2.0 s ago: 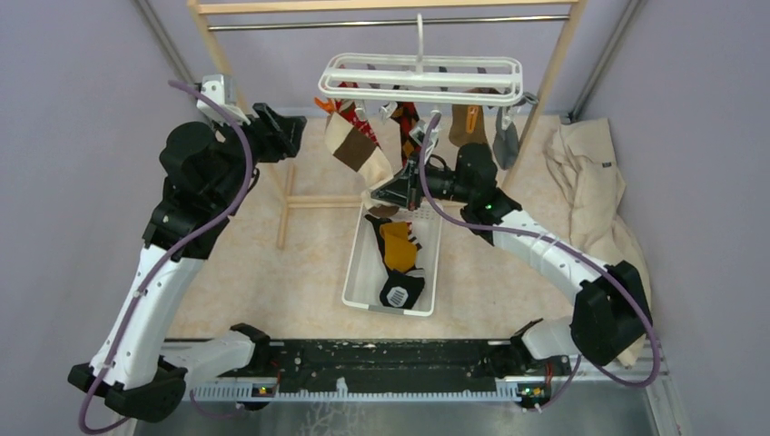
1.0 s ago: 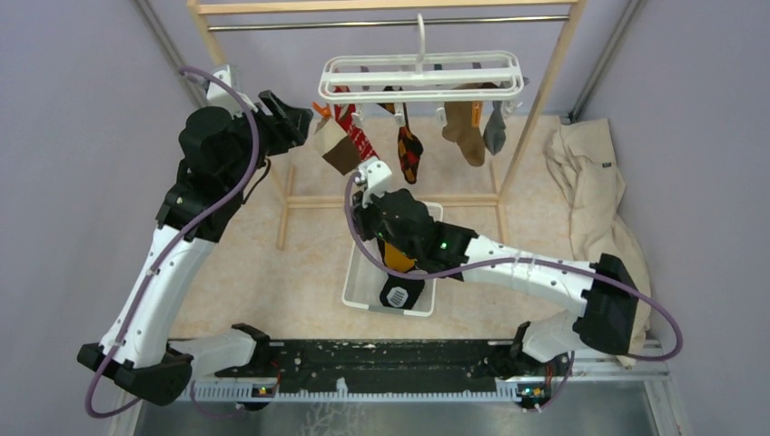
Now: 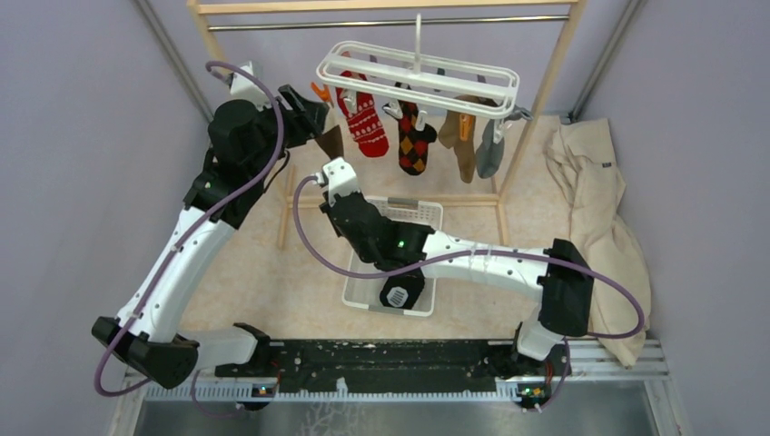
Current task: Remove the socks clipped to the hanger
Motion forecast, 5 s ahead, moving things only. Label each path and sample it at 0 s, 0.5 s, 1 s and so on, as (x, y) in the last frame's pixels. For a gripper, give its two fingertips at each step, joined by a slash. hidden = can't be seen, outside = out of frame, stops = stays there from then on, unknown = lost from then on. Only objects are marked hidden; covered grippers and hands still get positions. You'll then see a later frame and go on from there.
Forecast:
cream and brown striped sock: (333, 157) (331, 157) (331, 157) (330, 157) (337, 165) (345, 230) (375, 258) (382, 260) stops
grey sock: (491, 146) (489, 142) (484, 141) (491, 153) (484, 144) (484, 150) (485, 143) (471, 133) (476, 130) (467, 128) (470, 143)
white clip hanger: (417, 79) (415, 78) (414, 78) (416, 79) (410, 78) (410, 78) (408, 81) (405, 82) (403, 81) stops
red patterned sock: (363, 118) (342, 116) (355, 123) (349, 111) (351, 121) (348, 111) (342, 126) (330, 134) (337, 144) (329, 133) (330, 116)
argyle sock: (413, 133) (407, 130) (402, 135) (414, 130) (400, 130) (408, 129) (402, 136) (393, 138) (393, 142) (385, 134) (390, 129)
tan sock: (461, 140) (456, 135) (452, 134) (461, 141) (453, 135) (454, 141) (452, 136) (440, 136) (445, 132) (438, 127) (439, 136)
robot's left gripper: (304, 111)/(326, 105) (310, 100)/(332, 93) (309, 93)/(331, 86) (312, 89)/(333, 82) (319, 85)/(327, 82) (319, 86)/(328, 83) (317, 98)/(325, 95) (317, 112)/(325, 109) (315, 121)/(323, 119) (323, 127)/(333, 125) (317, 142)/(340, 140)
robot's right gripper: (335, 201)/(335, 201) (334, 203)/(334, 203) (334, 203)/(334, 203) (334, 203)/(334, 203) (334, 206)/(334, 205) (348, 213)/(348, 213) (385, 237)/(386, 237) (391, 255)/(392, 254) (375, 268)/(407, 253) (378, 259)/(412, 244) (388, 241)/(425, 229)

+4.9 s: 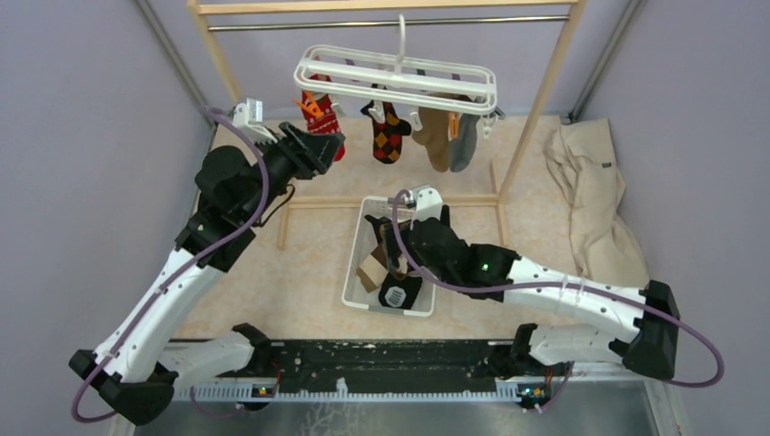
grey sock: (464, 140) (483, 152) (465, 158) (472, 147) (474, 137) (475, 140) hidden hidden hidden hidden (448, 89)
red patterned sock: (322, 120) (349, 106) (335, 100) (336, 107) (333, 120) (331, 120) (332, 117) (334, 116) (336, 116) (333, 131) (329, 152)
argyle sock: (386, 128) (401, 132) (394, 123) (396, 126) (391, 132) (391, 130) (392, 128) (391, 130) (389, 132) (390, 130) (376, 146)
tan sock: (434, 134) (449, 143) (436, 144) (439, 136) (439, 133) (442, 133) (442, 132) (439, 129) (436, 126) (435, 117) (421, 99)
robot's left gripper: (326, 137)/(343, 134) (303, 168)/(331, 166) (291, 180)/(320, 177) (300, 197)/(330, 192) (300, 203)/(329, 198) (318, 216)/(346, 212) (319, 227)/(347, 224) (341, 215)/(368, 212) (343, 197)/(370, 196) (342, 192)/(369, 192) (337, 193)/(365, 192)
robot's right gripper: (386, 244)/(422, 231) (395, 246)/(432, 233) (402, 243)/(438, 230) (401, 225)/(438, 212) (398, 202)/(437, 189) (364, 171)/(405, 155) (343, 153)/(386, 140) (363, 154)/(378, 150) (405, 139)/(409, 138) (448, 111)/(459, 112) (451, 91)/(476, 97)

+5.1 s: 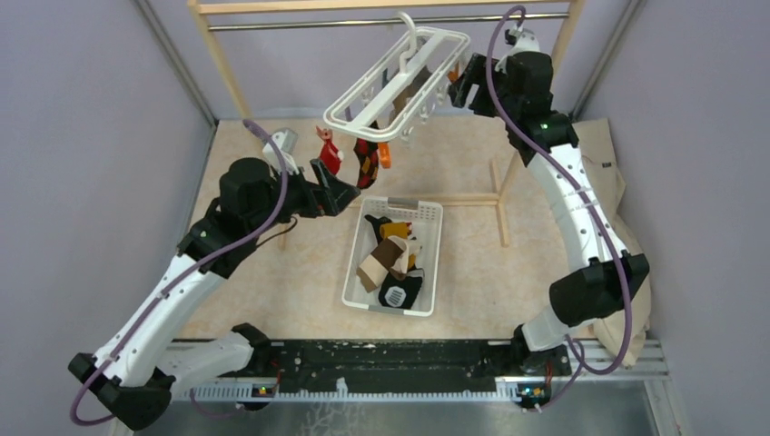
grey sock: (436, 84) (398, 80) (402, 75) (397, 78) (372, 81) (346, 96) (325, 111) (324, 114) (319, 106) (321, 98) (321, 110)
white clip hanger: (399, 83) (399, 84) (405, 82) (408, 83) (417, 84) (420, 79) (419, 72) (413, 60) (409, 49) (409, 54) (407, 68)
red patterned sock: (330, 155) (360, 182) (369, 181) (373, 198) (405, 192) (442, 175) (474, 158) (475, 141) (478, 140) (483, 133) (462, 167)
argyle sock: (367, 157) (378, 145) (385, 147) (389, 155) (385, 164) (398, 162) (413, 156) (413, 153) (411, 148) (418, 140) (397, 165)
tan sock: (413, 94) (389, 96) (398, 101) (395, 97) (378, 104) (368, 124) (362, 143) (351, 130) (343, 118) (347, 110) hidden
robot's left gripper: (331, 190)/(358, 190) (293, 165)/(324, 167) (320, 127)/(355, 127) (333, 120)/(365, 121) (357, 128)/(386, 130) (401, 129)/(432, 135) (433, 115)/(467, 121) (438, 103)/(473, 109) (432, 93)/(468, 98) (442, 98)/(474, 102) (429, 111)/(461, 115)
robot's right gripper: (450, 89)/(477, 94) (467, 128)/(498, 128) (463, 131)/(488, 123) (453, 117)/(473, 113) (475, 119)/(503, 120) (496, 131)/(527, 129) (502, 144)/(537, 141) (505, 157)/(541, 154) (503, 163)/(538, 161) (501, 167)/(536, 165) (493, 169)/(528, 167)

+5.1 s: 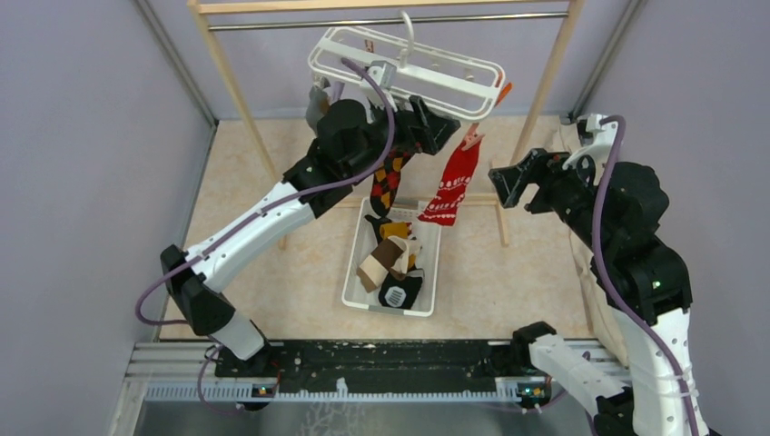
grey sock: (320, 116) (308, 106) (300, 113) (269, 123) (277, 113) (270, 115) (271, 111) (293, 101) (308, 104) (312, 117) (310, 136)
white clip hanger: (407, 72) (389, 90) (377, 88) (361, 90) (357, 88) (350, 87) (352, 72) (367, 57) (386, 56) (397, 65) (399, 75)
red patterned sock: (454, 181) (442, 184) (440, 191) (429, 190) (421, 180) (418, 182) (417, 186) (427, 165) (447, 156) (466, 160) (480, 155)
argyle sock: (387, 176) (398, 172) (381, 186) (353, 190) (358, 182) (360, 172) (367, 179) (381, 158) (397, 141) (411, 151) (418, 158)
tan sock: hidden hidden (320, 130) (294, 138) (304, 132) (296, 133) (302, 120) (328, 111) (342, 116) (349, 129) (352, 150)
robot's left gripper: (426, 116)/(457, 121) (399, 131)/(428, 138) (391, 135)/(424, 144) (380, 143)/(411, 162) (405, 161)/(425, 183) (411, 167)/(430, 191) (417, 171)/(434, 196) (404, 172)/(420, 203) (365, 167)/(392, 190) (306, 169)/(346, 171) (292, 159)/(331, 155)
robot's right gripper: (491, 169)/(525, 166) (480, 159)/(511, 156) (457, 135)/(485, 130) (444, 135)/(465, 127) (433, 125)/(448, 123) (422, 114)/(433, 117) (418, 109)/(425, 112) (427, 95)/(428, 96) (452, 91)/(453, 92) (471, 88)/(472, 89) (478, 87)/(488, 94)

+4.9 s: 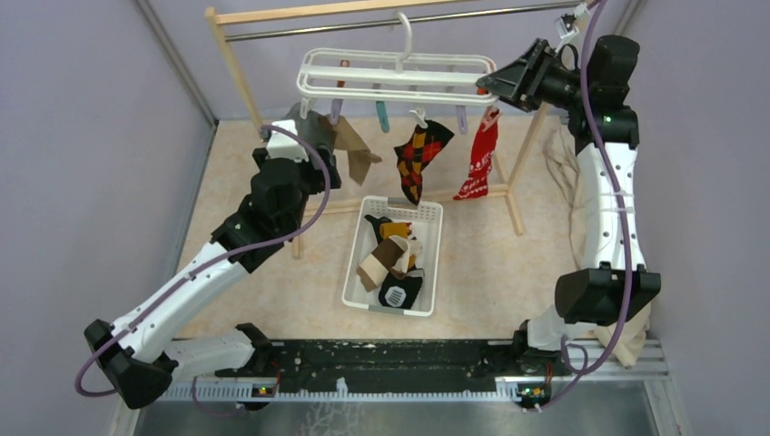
grey sock: (309, 135) (316, 143) (317, 141) (309, 144) (315, 155) (322, 163) (350, 180) (356, 181) (358, 184) (358, 193) (357, 202)
red patterned sock: (481, 157) (477, 147) (482, 158) (469, 161) (485, 153) (472, 147) (490, 117) (479, 121) (479, 124) (477, 120) (474, 115)
argyle sock: (419, 157) (418, 161) (417, 154) (407, 165) (425, 160) (403, 154) (432, 139) (431, 138) (435, 137) (432, 141) (428, 145)
tan sock: (353, 148) (351, 160) (357, 149) (348, 139) (354, 149) (356, 151) (362, 155) (370, 156) (371, 158) (373, 161) (375, 164)
robot's left gripper: (292, 159)/(331, 155) (312, 150)/(319, 149) (318, 152)/(318, 152) (313, 155)/(313, 155) (318, 163)/(318, 163) (332, 170)/(332, 170) (356, 181)/(356, 181) (368, 185)/(368, 185) (367, 186)/(370, 187) (311, 179)/(349, 183) (276, 166)/(317, 166)
robot's right gripper: (478, 82)/(486, 90) (493, 107)/(513, 109) (488, 131)/(507, 134) (486, 143)/(504, 144) (520, 138)/(555, 147) (471, 151)/(494, 148) (379, 210)/(401, 193) (365, 217)/(390, 197) (366, 199)/(366, 199) (365, 210)/(365, 210) (362, 216)/(362, 216)

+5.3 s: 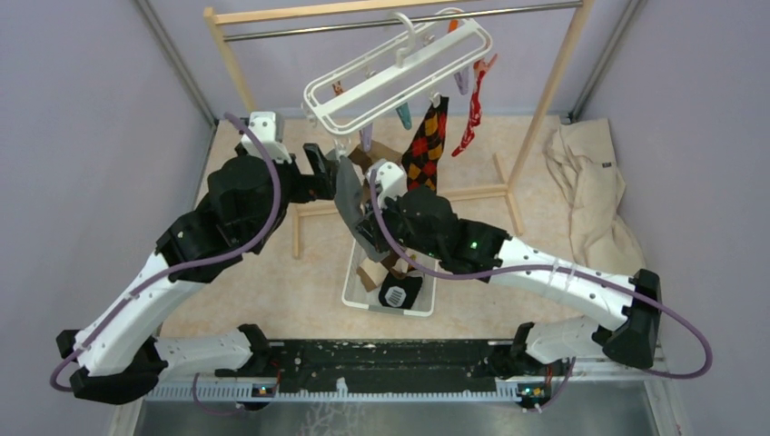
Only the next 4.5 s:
grey sock: (356, 207) (356, 205) (355, 205) (354, 203) (354, 202) (353, 200) (353, 199) (353, 200) (356, 210) (377, 251)
robot's left gripper: (294, 160)/(336, 161) (313, 147)/(355, 148) (320, 147)/(359, 147) (324, 146)/(355, 145) (328, 141)/(359, 140) (335, 139)/(356, 138) (336, 137)/(352, 136) stops
robot's right gripper: (355, 224)/(355, 224) (359, 218)/(359, 218) (358, 217)/(358, 217) (358, 218)/(358, 218) (358, 220)/(358, 220) (358, 221)/(358, 220) (355, 218)/(355, 218) (355, 219)/(355, 218) (364, 227)/(364, 227) (381, 248)/(381, 248)

